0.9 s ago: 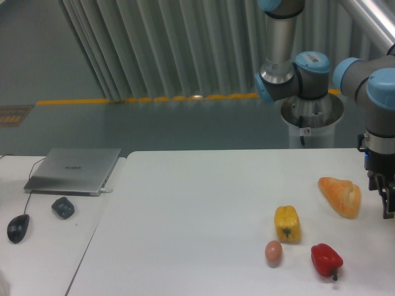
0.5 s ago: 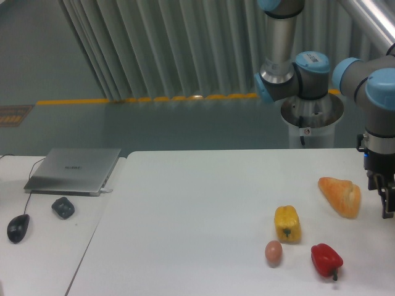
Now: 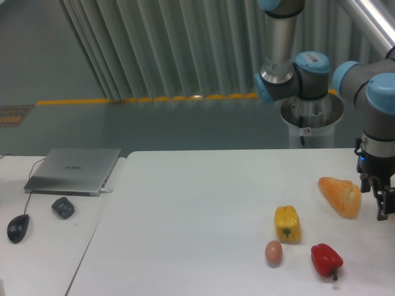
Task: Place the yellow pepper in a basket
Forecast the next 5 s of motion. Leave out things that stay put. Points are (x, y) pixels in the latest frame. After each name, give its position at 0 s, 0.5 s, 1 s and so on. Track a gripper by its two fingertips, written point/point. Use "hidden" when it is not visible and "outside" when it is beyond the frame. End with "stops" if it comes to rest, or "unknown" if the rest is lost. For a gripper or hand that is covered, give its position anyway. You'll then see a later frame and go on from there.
yellow bell pepper: (288, 224) (288, 224) (288, 224) (288, 224) (288, 224) (288, 224) (288, 224) (288, 224) (288, 225) (291, 224) (310, 215)
gripper: (381, 218)/(364, 192) (381, 220)/(360, 196) (377, 221)/(353, 198) (345, 222)/(316, 203) (338, 215)/(301, 207) (304, 218)/(272, 209) (300, 221)/(268, 211) (303, 223)/(272, 213) (305, 227)/(274, 217) (297, 227)/(286, 223) (306, 215)/(297, 212)

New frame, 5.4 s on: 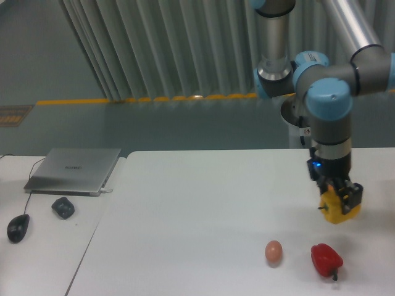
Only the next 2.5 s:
gripper: (339, 207)/(331, 201) (379, 205)/(373, 198) outside outside outside outside

